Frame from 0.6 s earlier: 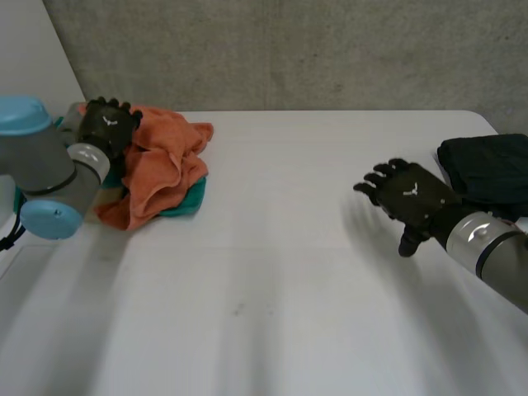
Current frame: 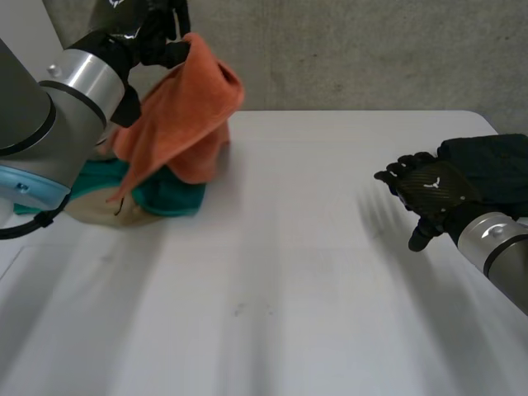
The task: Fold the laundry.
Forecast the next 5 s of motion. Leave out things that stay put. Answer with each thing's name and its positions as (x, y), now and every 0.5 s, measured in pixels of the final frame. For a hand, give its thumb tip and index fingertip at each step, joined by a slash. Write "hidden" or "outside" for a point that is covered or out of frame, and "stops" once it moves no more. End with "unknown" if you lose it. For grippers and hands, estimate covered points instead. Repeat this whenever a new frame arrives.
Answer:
orange towel: (180, 120) (232, 166) (284, 211) (337, 257) (352, 254) (366, 250) (375, 247) (374, 247) (373, 246) (351, 199) (332, 164)
left robot hand: (186, 49)/(186, 35) (224, 135)/(228, 103) (262, 221)/(270, 172) (299, 306)/(311, 241) (294, 304)/(311, 235) (289, 303)/(311, 229) (300, 295)/(324, 229) (335, 279)/(357, 237) (371, 262)/(389, 246) (272, 162)/(288, 140) (192, 94)/(207, 66)
right robot hand: (413, 247)/(376, 176) (408, 266)/(381, 211) (402, 285)/(386, 247) (397, 304)/(391, 282) (418, 272)/(409, 250) (439, 240)/(427, 219) (453, 226)/(438, 205) (455, 239)/(441, 218) (456, 252)/(444, 231) (468, 153)/(457, 131) (472, 88)/(462, 65)

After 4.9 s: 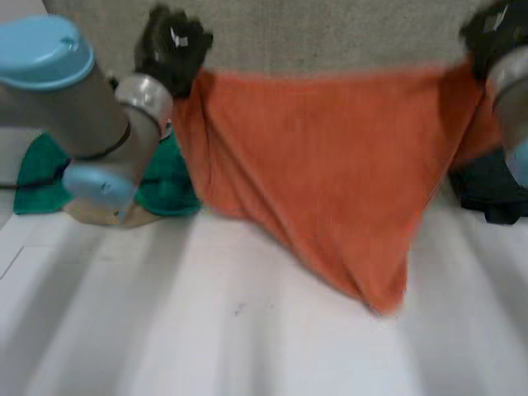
orange towel: (334, 161) (323, 175) (311, 188) (305, 196) (302, 199) (301, 199) (301, 198) (313, 188) (325, 177) (335, 149) (334, 176)
left robot hand: (193, 81)/(206, 56) (189, 148)/(208, 104) (185, 214)/(209, 151) (182, 248)/(204, 185) (181, 260)/(194, 210) (188, 257)/(203, 199) (197, 250)/(217, 181) (180, 217)/(195, 167) (162, 185)/(174, 154) (106, 102)/(117, 78) (153, 113)/(162, 91)
right robot hand: (477, 74)/(467, 51) (453, 145)/(442, 122) (429, 216)/(416, 193) (418, 246)/(405, 223) (417, 250)/(403, 226) (423, 243)/(410, 221) (431, 233)/(419, 213) (464, 203)/(451, 182) (497, 173)/(484, 151) outside (497, 118)/(486, 96)

